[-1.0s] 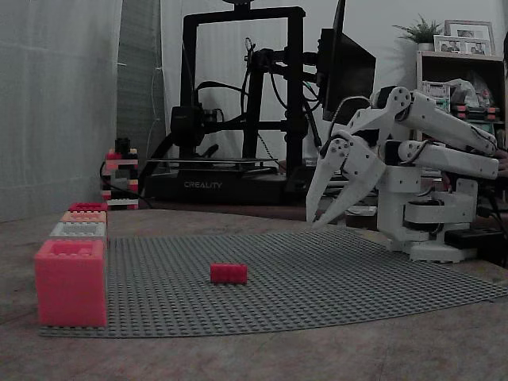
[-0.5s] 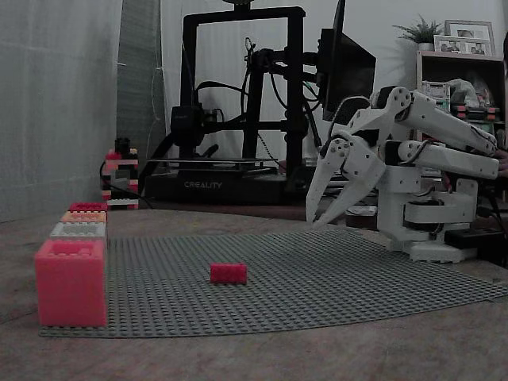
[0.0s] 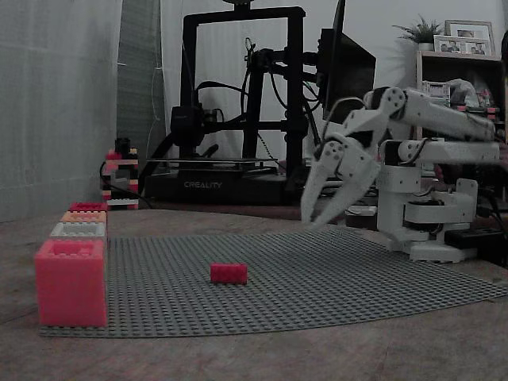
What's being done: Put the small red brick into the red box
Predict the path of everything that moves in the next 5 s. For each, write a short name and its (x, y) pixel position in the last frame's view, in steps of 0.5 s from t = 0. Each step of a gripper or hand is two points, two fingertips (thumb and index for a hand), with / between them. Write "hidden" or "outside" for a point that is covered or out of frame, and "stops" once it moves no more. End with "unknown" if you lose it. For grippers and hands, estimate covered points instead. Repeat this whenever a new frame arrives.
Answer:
small red brick: (229, 274) (229, 274) (229, 274) (229, 273) (221, 265) (162, 212) (108, 162) (98, 177) hidden hidden hidden
human hand: (501, 153)/(498, 148) (487, 130)/(483, 125) (472, 122)/(469, 119) (465, 119)/(462, 117) (463, 120)/(460, 117) (457, 123)/(454, 123) (448, 129)/(444, 133) (445, 133)/(441, 137) (445, 133)/(441, 137) (468, 116)/(462, 121) (489, 133)/(483, 138)
gripper: (308, 229)/(308, 229) (262, 190)/(252, 184) (236, 234)/(223, 235) (232, 261)/(219, 266) (228, 273)/(225, 275) (119, 146)/(115, 142) (107, 172)/(104, 168) (99, 181)/(96, 178) (96, 182)/(89, 173) (116, 147)/(116, 147) (258, 198)/(258, 198)

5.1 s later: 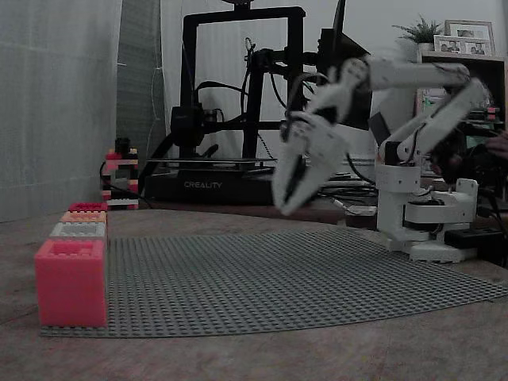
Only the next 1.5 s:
human hand: (494, 138)/(487, 143) (500, 156)/(496, 158) (498, 160)/(495, 155) (498, 160)/(495, 155)
gripper: (279, 210)/(279, 210) (315, 233)/(315, 233) (313, 227)/(313, 227) (314, 227)/(314, 227)

